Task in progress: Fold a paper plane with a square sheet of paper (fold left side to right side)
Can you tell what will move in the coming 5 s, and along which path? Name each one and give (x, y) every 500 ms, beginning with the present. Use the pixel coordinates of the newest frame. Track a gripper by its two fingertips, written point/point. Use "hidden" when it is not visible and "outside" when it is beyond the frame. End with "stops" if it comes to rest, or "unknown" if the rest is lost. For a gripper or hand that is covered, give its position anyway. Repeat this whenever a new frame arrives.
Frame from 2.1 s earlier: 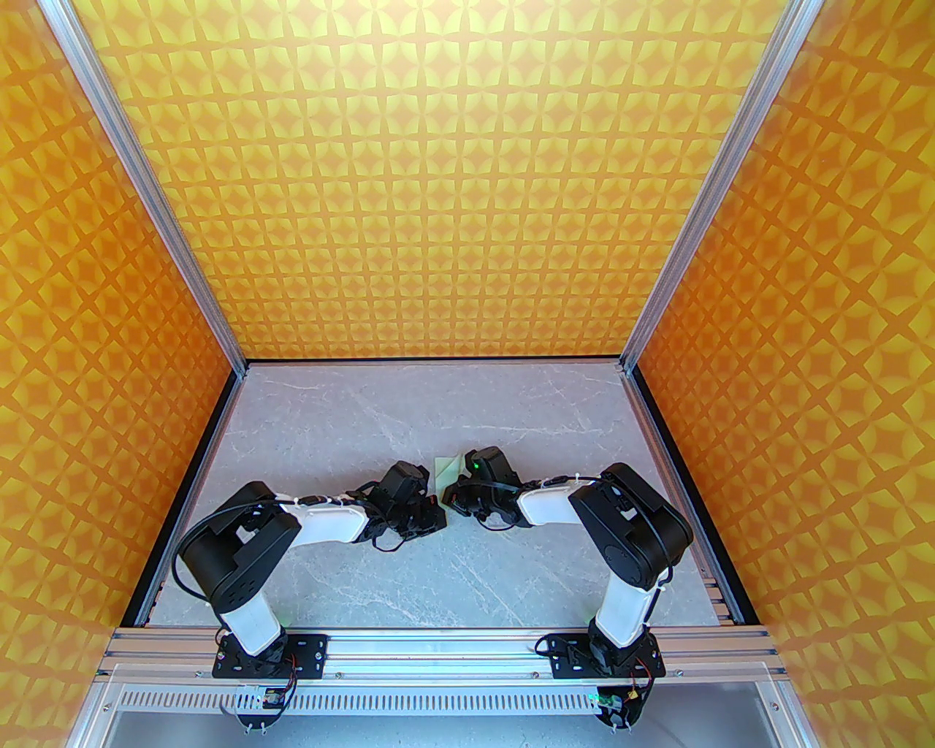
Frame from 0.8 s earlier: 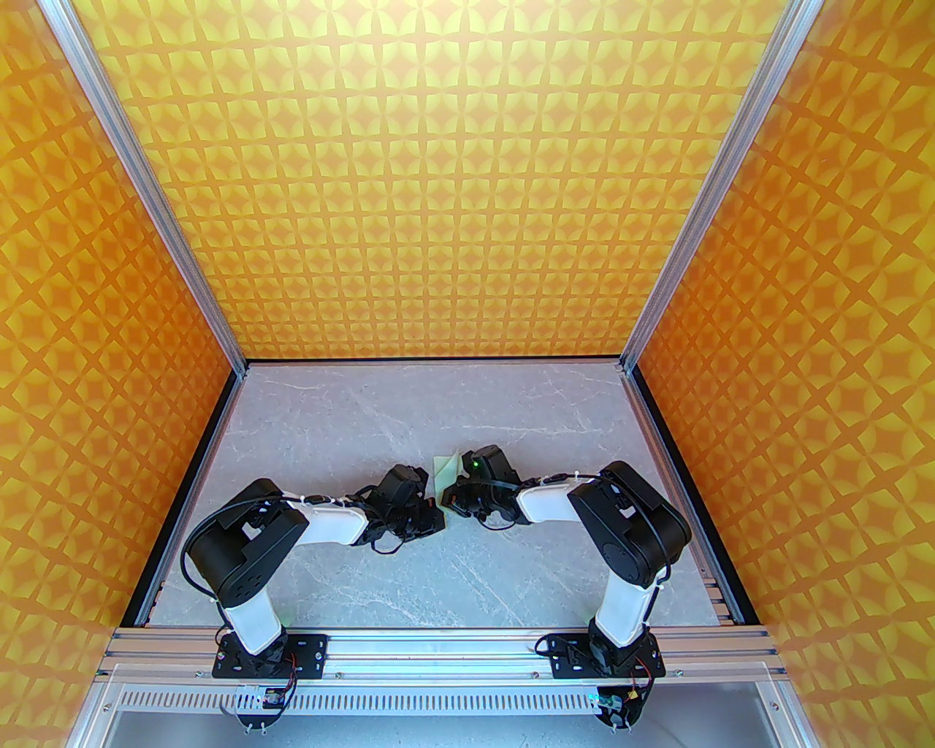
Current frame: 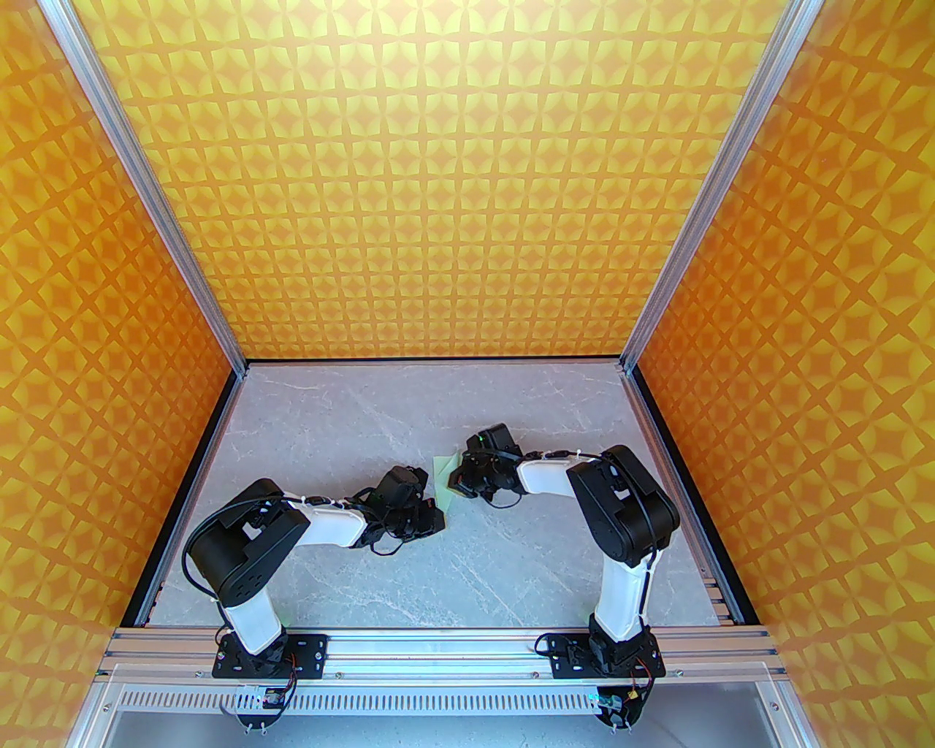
right gripper: (450, 485)/(450, 481) (457, 470)/(457, 466) (465, 459)/(465, 454) (479, 446)/(479, 442) (476, 451)/(476, 446) (462, 467)/(462, 463) stops

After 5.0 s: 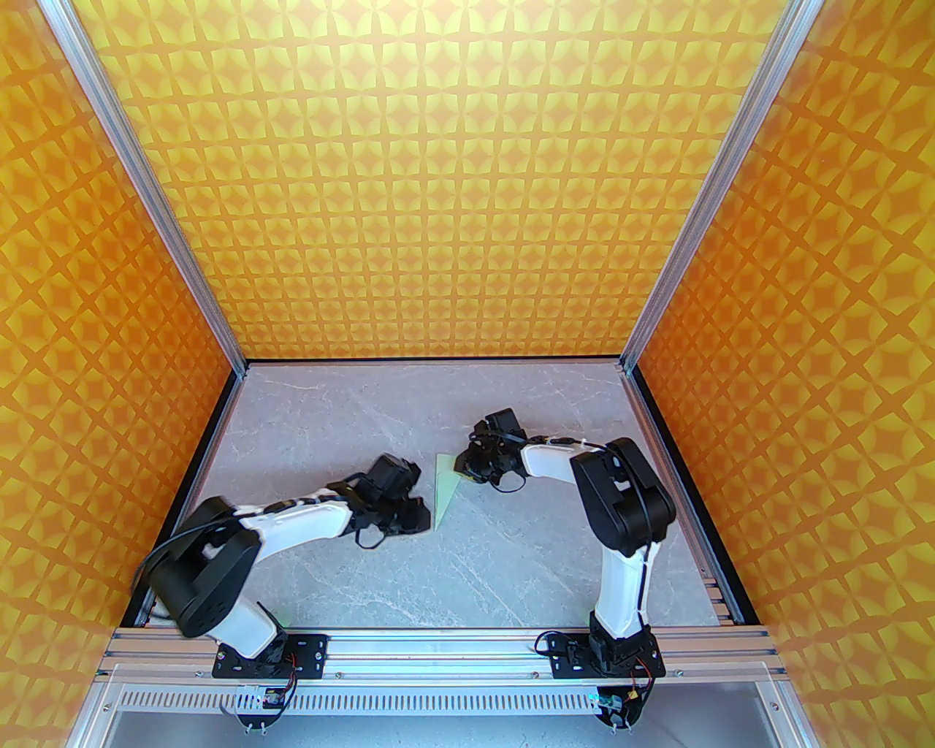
green paper plane: (447, 481) (449, 482) (449, 482) (451, 482) (456, 484) (457, 484) (457, 484) (459, 484) (461, 485) (432, 467) (389, 462)
left gripper: (427, 519)/(427, 514) (418, 486)/(416, 482) (415, 488)/(413, 483) (420, 491)/(419, 486) (440, 495)/(440, 489) (453, 497)/(453, 491) (456, 495)/(456, 489) (456, 496)/(457, 491) (457, 498)/(458, 493) (429, 479)/(431, 475) (387, 470)/(389, 466)
right gripper: (456, 470)/(456, 466) (444, 465)/(447, 459) (444, 471)/(448, 464) (452, 479)/(455, 471) (463, 484)/(465, 476) (465, 485)/(466, 478) (466, 485)/(467, 478) (468, 486)/(469, 479) (470, 486)/(471, 479) (473, 471)/(475, 464) (474, 472)/(477, 465)

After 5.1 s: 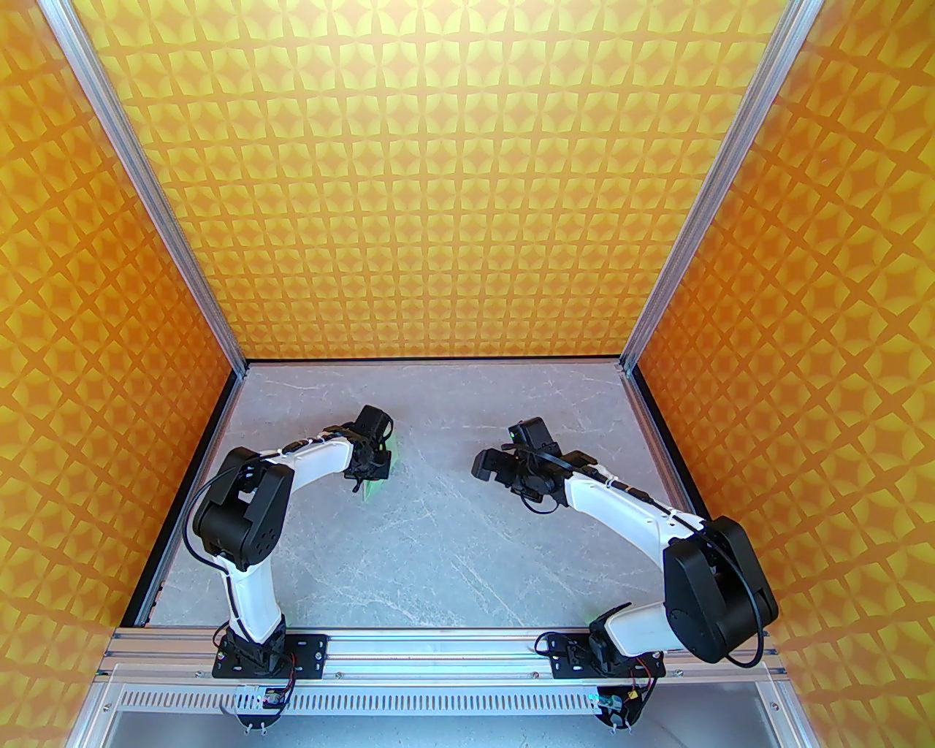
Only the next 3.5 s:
left gripper: (378, 469)/(380, 465) (379, 470)/(381, 466) (382, 471)/(380, 466) (387, 472)/(377, 466) (390, 444)/(368, 435) (305, 466)/(243, 481) (312, 451)/(254, 463) (310, 446)/(253, 454)
right gripper: (475, 473)/(478, 466) (475, 473)/(478, 466) (475, 473)/(478, 466) (475, 473)/(478, 466) (504, 462)/(522, 449) (541, 467)/(602, 467) (536, 452)/(596, 452) (546, 443)/(605, 449)

